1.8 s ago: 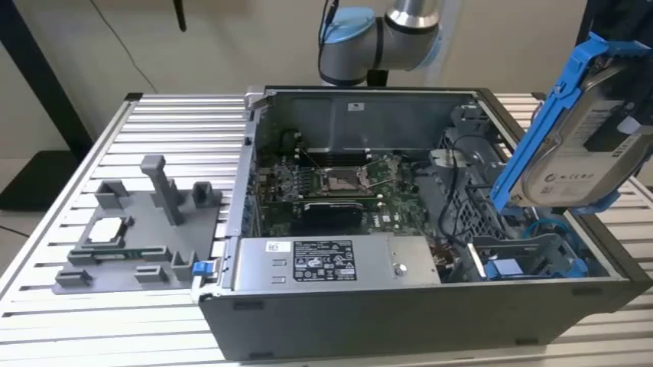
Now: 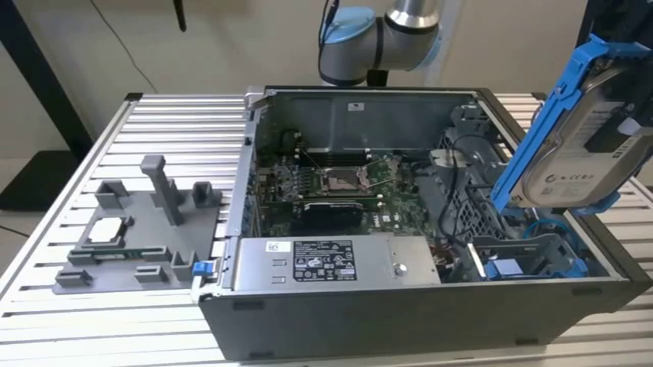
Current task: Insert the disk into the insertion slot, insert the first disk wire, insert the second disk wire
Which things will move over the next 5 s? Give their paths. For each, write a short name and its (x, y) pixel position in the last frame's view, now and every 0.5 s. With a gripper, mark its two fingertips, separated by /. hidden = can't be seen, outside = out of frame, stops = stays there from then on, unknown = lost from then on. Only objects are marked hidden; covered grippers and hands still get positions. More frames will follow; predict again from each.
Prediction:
hard disk in blue caddy: (578, 131) (573, 138) (573, 139) (571, 144) (567, 151) (568, 159) (567, 167) (562, 174) (557, 181) (552, 188) (548, 195)
gripper: (586, 141)/(586, 141) (581, 147)/(581, 147) (580, 149)/(580, 149) (578, 151)/(578, 151) (576, 159)/(576, 159) (581, 166)/(581, 166) (577, 173)/(577, 173) (572, 181)/(572, 181) (567, 187)/(567, 187) (564, 194)/(564, 194) (559, 200)/(559, 200)

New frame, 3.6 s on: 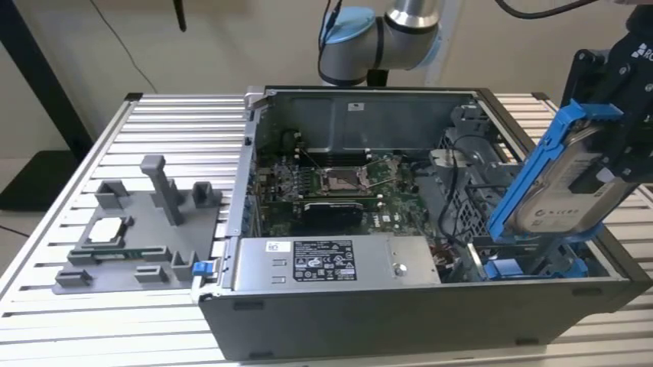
hard disk in blue caddy: (561, 175) (556, 182) (551, 189) (547, 196) (542, 203) (537, 208) (533, 212) (527, 224) (521, 237) (514, 251) (510, 259)
gripper: (571, 182)/(571, 182) (566, 189)/(566, 189) (563, 195)/(563, 195) (558, 202)/(558, 202) (552, 207)/(552, 207) (547, 209)/(547, 209) (542, 213)/(542, 213) (537, 217)/(537, 217) (533, 221)/(533, 221) (522, 184)/(562, 246) (528, 173)/(571, 234)

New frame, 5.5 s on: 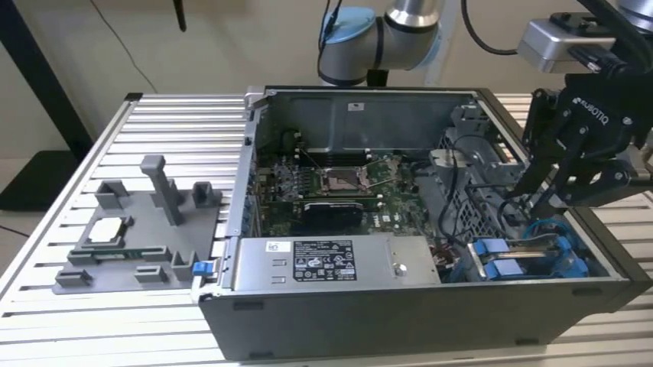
gripper: (519, 167)/(560, 227) (516, 163)/(556, 223) (515, 162)/(555, 222) (513, 161)/(553, 220) (511, 160)/(549, 219) (507, 157)/(545, 216) (507, 157)/(544, 215) (505, 158)/(542, 216) stops

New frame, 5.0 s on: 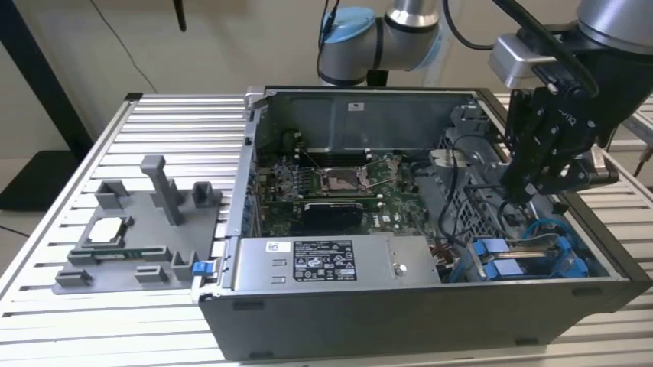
gripper: (501, 156)/(538, 215) (499, 155)/(538, 214) (504, 169)/(525, 202) (510, 188)/(510, 188) (511, 189)/(511, 189) (512, 190)/(512, 190) (513, 191)/(513, 191) (514, 193)/(514, 193) (516, 195)/(516, 195) (517, 198)/(517, 198) (518, 200)/(518, 200)

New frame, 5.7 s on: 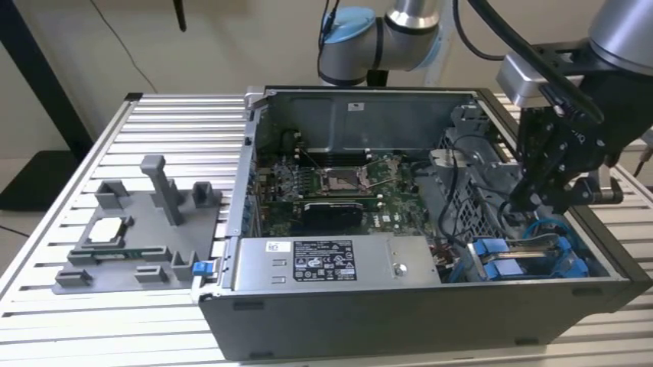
black disk wire: (496, 193) (497, 193) (498, 194) (501, 194) (504, 194) (506, 194) stops
gripper: (520, 204)/(520, 204) (522, 206)/(522, 206) (524, 208)/(524, 208) (528, 211)/(528, 211) (533, 214)/(533, 214) (538, 216)/(538, 216) (541, 219)/(541, 219) (544, 223)/(544, 223) (544, 223)/(544, 223) (540, 224)/(540, 224) (547, 226)/(547, 226)

